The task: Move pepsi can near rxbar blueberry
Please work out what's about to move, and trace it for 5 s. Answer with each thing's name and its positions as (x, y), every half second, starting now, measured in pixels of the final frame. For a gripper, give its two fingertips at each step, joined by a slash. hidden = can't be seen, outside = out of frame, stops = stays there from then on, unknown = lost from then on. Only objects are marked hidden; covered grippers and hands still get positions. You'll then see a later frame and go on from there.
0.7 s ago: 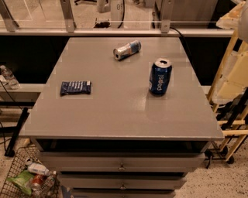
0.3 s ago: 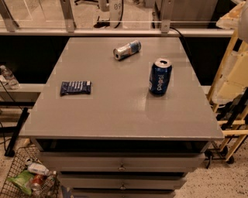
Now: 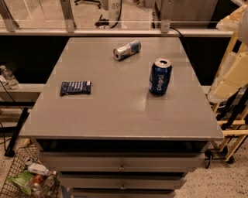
blue pepsi can: (160, 77) (160, 77) (160, 77) (160, 77) (160, 77) (160, 77) (159, 77) (156, 78) (155, 69) (155, 60) (151, 61)
robot gripper: (211, 99)/(218, 26) (195, 94)/(215, 41) (182, 93)/(207, 50) (172, 93)/(196, 56) (164, 92)/(188, 60) (155, 90)/(180, 58) (147, 86)/(166, 59) (142, 81)/(151, 63) (145, 70)/(151, 55) (145, 61)/(152, 46) (141, 61)/(148, 46)

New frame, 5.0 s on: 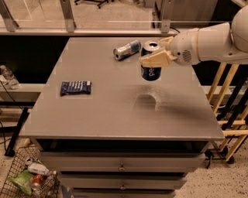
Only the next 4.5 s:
blue pepsi can: (151, 61) (127, 67) (103, 73) (98, 76) (96, 78) stops
robot gripper: (141, 61)/(148, 46) (118, 67)/(123, 52) (95, 73)/(99, 59) (89, 77)/(94, 63) (86, 79)/(91, 64) (86, 79)/(91, 64) (87, 82)/(92, 63) (88, 86)/(94, 61) (90, 91)/(95, 59) (101, 91)/(109, 55)

